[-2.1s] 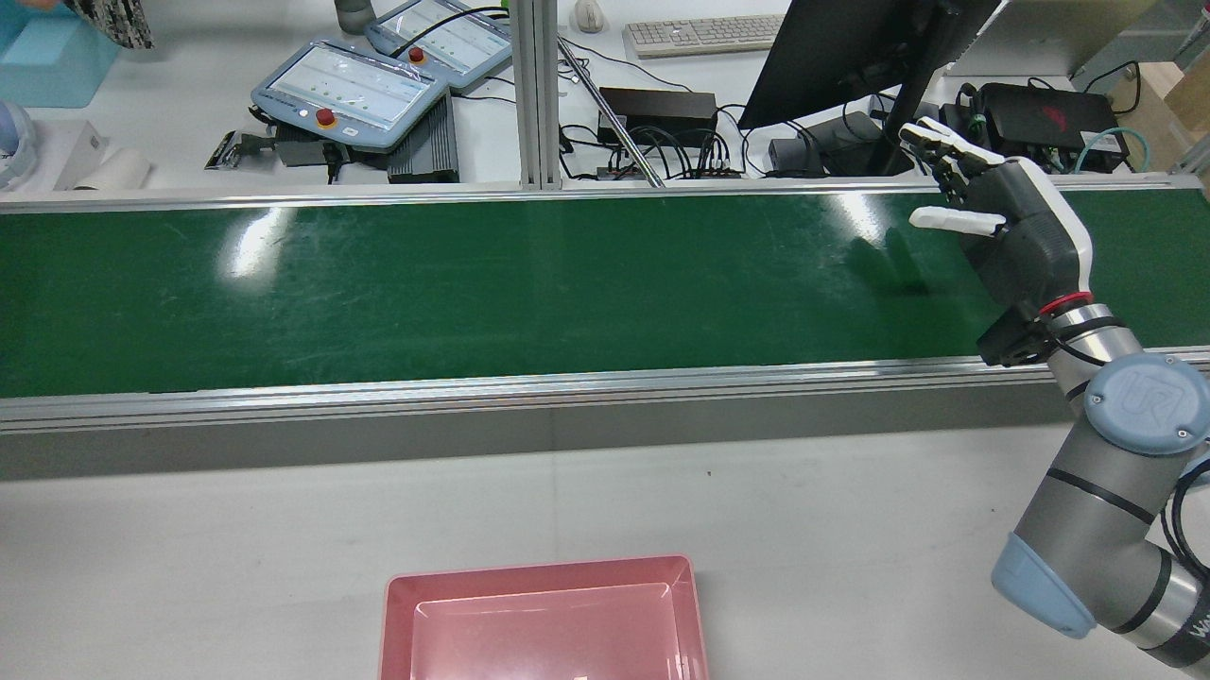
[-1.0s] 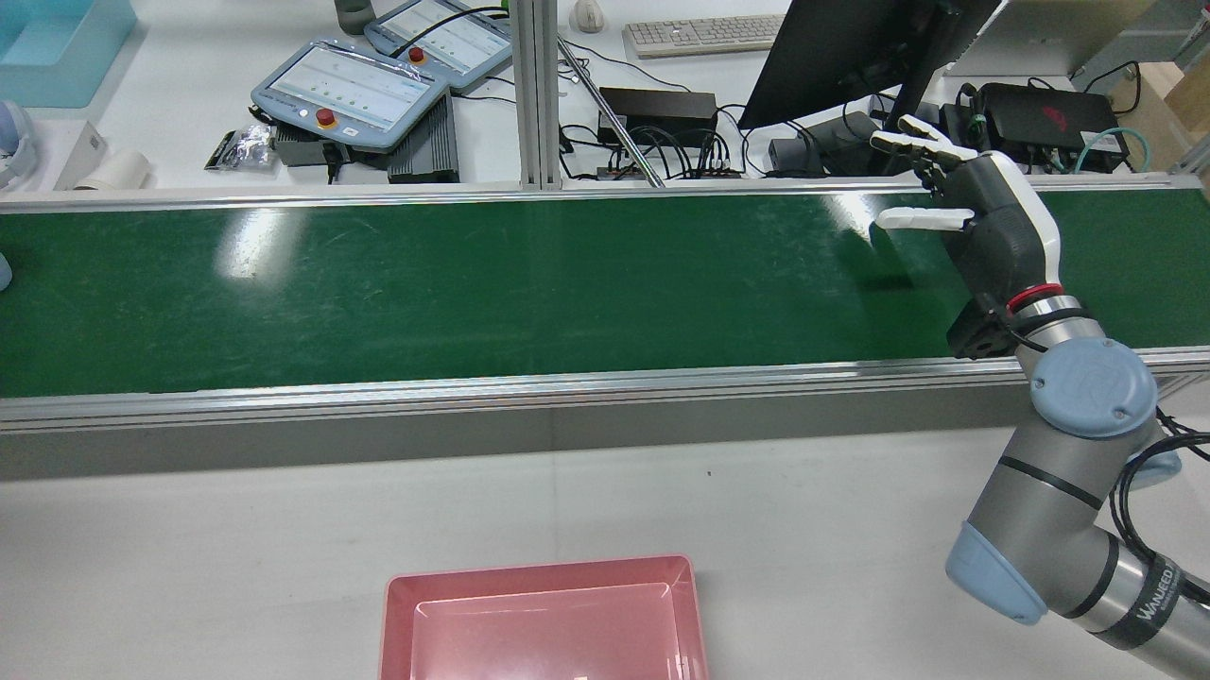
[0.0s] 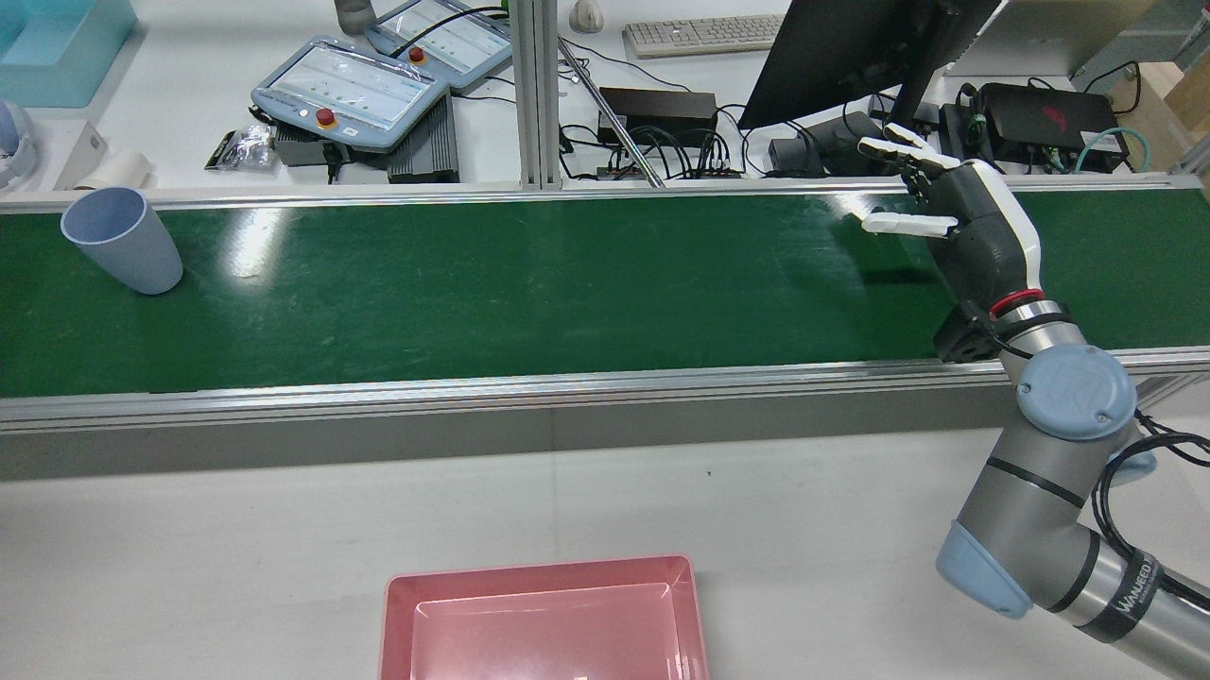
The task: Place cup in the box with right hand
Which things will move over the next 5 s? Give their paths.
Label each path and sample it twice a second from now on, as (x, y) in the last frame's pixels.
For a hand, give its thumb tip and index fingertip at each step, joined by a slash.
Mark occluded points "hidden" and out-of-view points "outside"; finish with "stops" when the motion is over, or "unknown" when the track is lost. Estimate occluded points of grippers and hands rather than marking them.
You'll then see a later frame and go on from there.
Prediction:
light blue plastic cup: (123, 240) (214, 236) (313, 234) (405, 230) (494, 229) (584, 226) (675, 224) (760, 222) (846, 220) (881, 213) (886, 202)
white and black robot hand: (862, 223)/(858, 145) (858, 223)/(854, 149) (852, 225)/(850, 149) (850, 230)/(845, 152) (842, 233)/(839, 155) (840, 244)/(835, 162) (839, 248)/(834, 167) (841, 249)/(834, 168) (844, 246)/(837, 166) (845, 234)/(837, 161) (845, 220)/(832, 156)

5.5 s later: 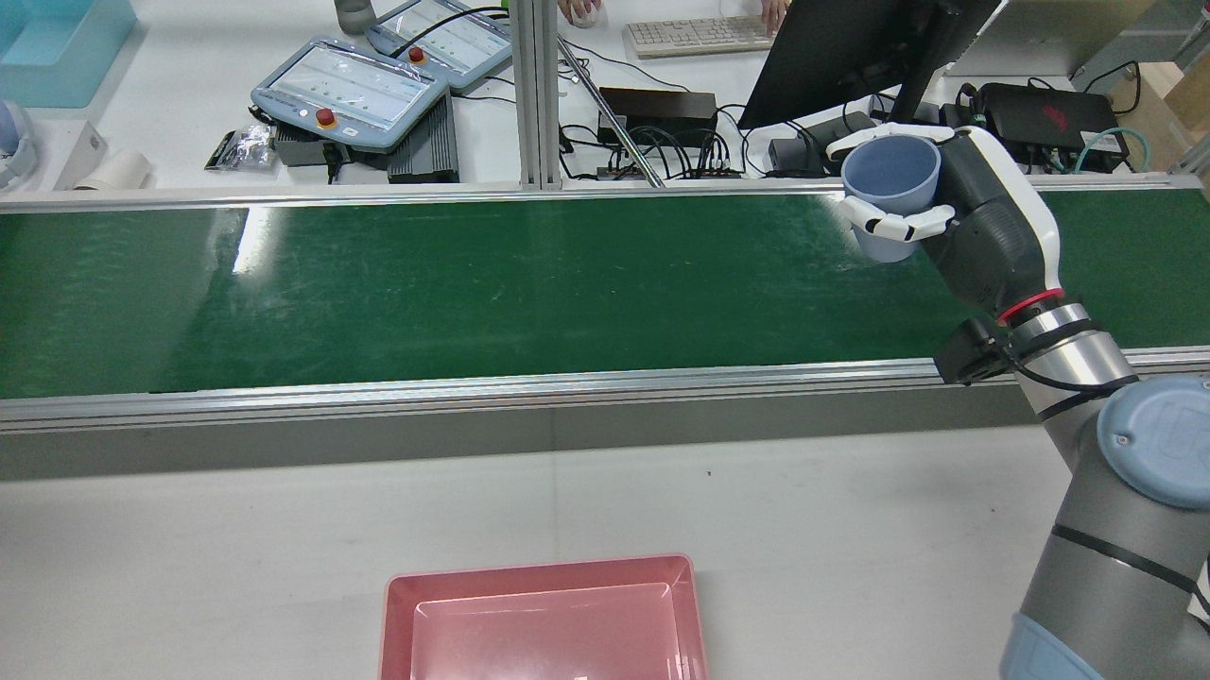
light blue plastic cup: (890, 193) (712, 385) (595, 550) (572, 597) (581, 609) (632, 616) (635, 608) stops
white and black robot hand: (845, 206)/(828, 151) (662, 430)/(642, 354) (553, 602)/(529, 520) (530, 654)/(503, 545) (531, 667)/(502, 497) (612, 592)/(577, 407) (822, 389)/(788, 242) (1036, 241)/(1000, 118) (1123, 217)/(1089, 102) outside outside

